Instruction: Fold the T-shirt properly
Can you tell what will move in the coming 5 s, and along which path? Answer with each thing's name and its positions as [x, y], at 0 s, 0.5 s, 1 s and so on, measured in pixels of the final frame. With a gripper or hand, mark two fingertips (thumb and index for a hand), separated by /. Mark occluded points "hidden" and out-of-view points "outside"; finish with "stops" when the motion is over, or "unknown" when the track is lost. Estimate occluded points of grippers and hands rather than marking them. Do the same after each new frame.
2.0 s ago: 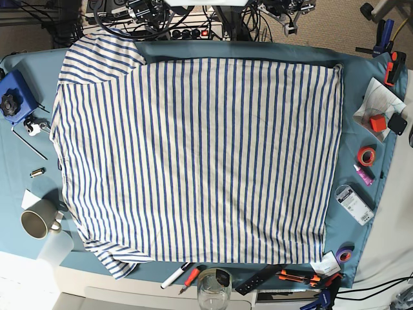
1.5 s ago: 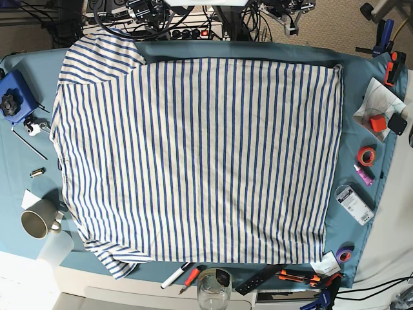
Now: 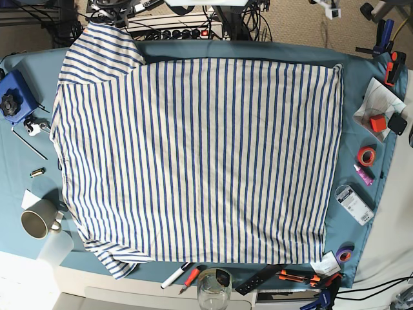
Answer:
robot's left gripper: [312, 2]/[312, 2] outside [326, 5]/[325, 5] [326, 16]/[325, 16] [326, 20]/[325, 20] [326, 20]/[325, 20] stops
robot's right gripper: outside outside [92, 30]/[92, 30] [85, 56]/[76, 59] [77, 64]/[59, 66] [68, 58]/[51, 58] [64, 54]/[50, 52] [80, 45]/[68, 44] [88, 43]/[76, 42] [65, 43]/[55, 42] [76, 47]/[65, 46]

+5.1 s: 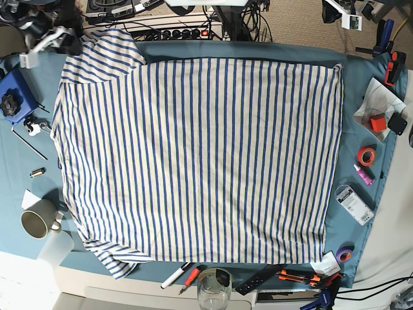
blue and white striped T-shirt: [196, 157] [196, 157] [196, 157] [196, 157] [196, 157] [196, 157] [196, 158] [200, 153] [204, 145] [200, 134] [199, 139]
robot's left gripper: [327, 24]/[326, 24] [329, 37]/[328, 37] [323, 52]/[310, 49] [344, 72]/[329, 70] [345, 72]/[331, 69] [340, 77]/[327, 75] [343, 77]/[342, 77] [352, 71]/[350, 71] [371, 58]/[370, 58] [369, 43]/[367, 43] [373, 71]/[372, 71]
robot's right gripper: [82, 46]/[71, 46] [88, 47]/[81, 46] [88, 46]/[81, 46] [88, 46]/[81, 46] [88, 47]/[81, 46] [86, 50]/[80, 49] [76, 59]/[76, 59] [53, 69]/[52, 69] [57, 63]/[56, 63] [34, 47]/[33, 47] [30, 65]/[29, 65]

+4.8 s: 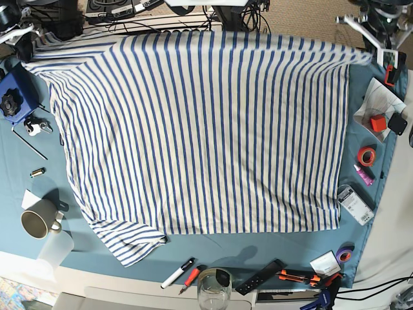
blue and white striped T-shirt: [198, 131] [200, 152] [202, 161] [201, 167] [199, 168] stops
robot's left gripper: [372, 56]/[371, 56] [372, 83]/[370, 83] [375, 111]/[374, 111] [373, 140]/[371, 140] [363, 142]/[362, 142] [343, 146]/[342, 146] [347, 149]/[346, 149] [346, 150]/[332, 148] [344, 131]/[330, 130] [343, 120]/[330, 119] [340, 120]/[327, 119]
robot's right gripper: [31, 54]/[30, 53] [36, 89]/[35, 89] [49, 125]/[48, 125] [52, 143]/[51, 143] [58, 152]/[57, 152] [56, 163]/[54, 162] [57, 171]/[56, 171] [60, 177]/[50, 175] [30, 169]/[21, 165] [34, 140]/[25, 136] [52, 127]/[43, 123]

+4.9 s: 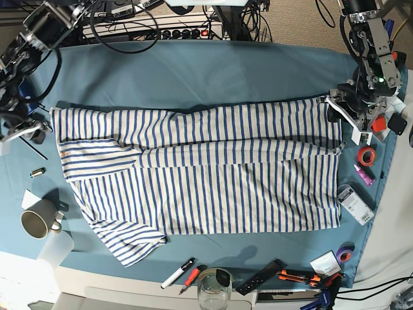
blue and white striped T-shirt: [199, 170] [199, 170] [199, 170] [200, 169] [194, 150] [189, 131] [189, 126] stops
human hand: outside outside outside outside outside outside outside outside outside [36, 296]/[48, 304] [19, 297]/[33, 304]
robot's left gripper: [340, 120]/[327, 119] [335, 120]/[322, 119] [335, 120]/[322, 119] [328, 117]/[327, 117] [336, 107]/[334, 107] [336, 83]/[334, 83] [336, 79]/[334, 78] [349, 84]/[336, 80] [374, 96]/[360, 94] [356, 126]/[341, 120] [340, 132]/[325, 125]
robot's right gripper: [46, 135]/[37, 131] [55, 119]/[46, 115] [65, 114]/[58, 110] [63, 104]/[62, 104] [41, 91]/[40, 91] [28, 69]/[27, 69] [29, 68]/[27, 68] [22, 86]/[15, 84] [15, 100]/[8, 98] [25, 120]/[18, 118] [46, 170]/[37, 170]

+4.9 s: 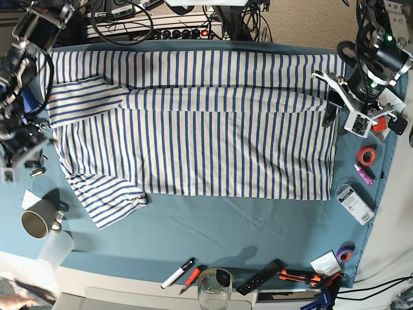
robot's left gripper: [339, 134]/[324, 127] [335, 129]/[321, 122] [335, 129]/[321, 122] [334, 129]/[320, 122] [334, 129]/[320, 122] [334, 129]/[320, 122] [331, 129]/[316, 122] [327, 130]/[312, 123] stops
robot's right gripper: [43, 158]/[35, 158] [62, 203]/[54, 202] [69, 186]/[62, 185] [82, 175]/[75, 174] [77, 171]/[76, 170] [76, 173]/[75, 173] [100, 142]/[99, 142] [102, 136]/[101, 136] [101, 148]/[94, 152] [75, 161]/[63, 162] [93, 156]/[82, 155]

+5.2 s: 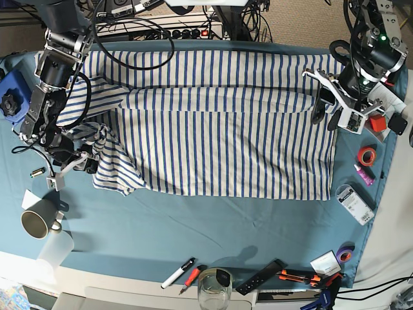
blue and white striped T-shirt: [195, 122] [195, 122] [195, 122] [195, 122] [195, 122] [195, 122] [194, 123] [193, 120] [190, 115] [187, 109] [185, 99]
robot's left gripper: [327, 130]/[312, 123] [332, 155]/[317, 150] [315, 180]/[302, 177] [328, 191]/[316, 189] [324, 188]/[321, 188] [322, 188]/[320, 187] [317, 194]/[316, 194] [330, 196]/[329, 196] [334, 176]/[333, 175] [340, 153]/[339, 152] [337, 125]/[336, 125]
robot's right gripper: [100, 161]/[88, 159] [101, 161]/[90, 159] [102, 160]/[90, 158] [102, 159]/[90, 157] [102, 159]/[90, 157] [96, 160]/[95, 160] [85, 181]/[85, 181] [59, 191]/[58, 191] [42, 188]/[42, 188] [51, 169]/[50, 169] [37, 148]/[36, 148]

